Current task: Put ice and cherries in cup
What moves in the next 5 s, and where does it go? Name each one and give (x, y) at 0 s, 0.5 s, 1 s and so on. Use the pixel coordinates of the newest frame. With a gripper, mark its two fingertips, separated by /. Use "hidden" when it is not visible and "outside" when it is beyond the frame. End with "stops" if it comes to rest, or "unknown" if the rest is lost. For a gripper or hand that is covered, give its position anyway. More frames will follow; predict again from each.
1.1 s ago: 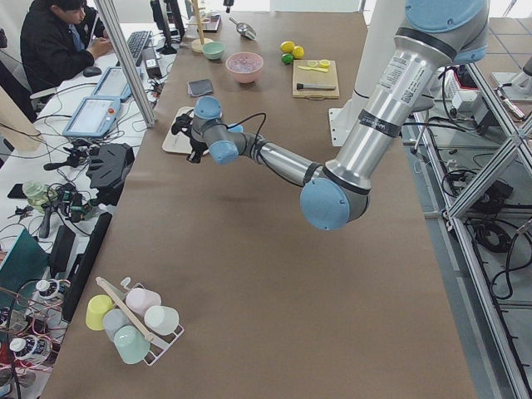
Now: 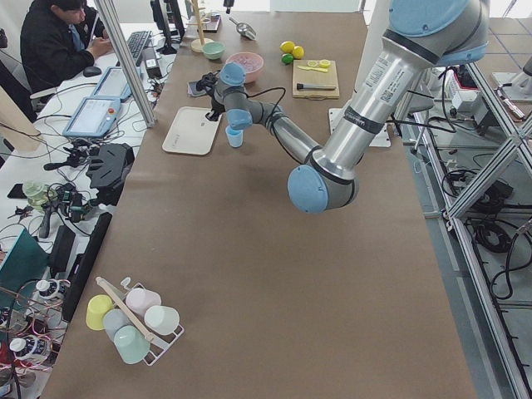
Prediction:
robot's left gripper: (213, 120)/(215, 118) (223, 120)/(225, 118) (229, 125)/(231, 123) (227, 128)/(233, 124) (213, 134)/(226, 122) (180, 155)/(192, 140) (158, 182)/(166, 162) (153, 201)/(158, 177) (151, 211)/(157, 186) (154, 224)/(157, 198) (166, 249)/(166, 223)
robot's right gripper: (227, 14)/(225, 8) (228, 14)/(225, 7) (228, 14)/(225, 7) (228, 13)/(225, 7) (228, 13)/(226, 7) (228, 14)/(225, 7) (227, 19)/(225, 12) (233, 19)/(233, 11) (240, 18)/(240, 10) stops

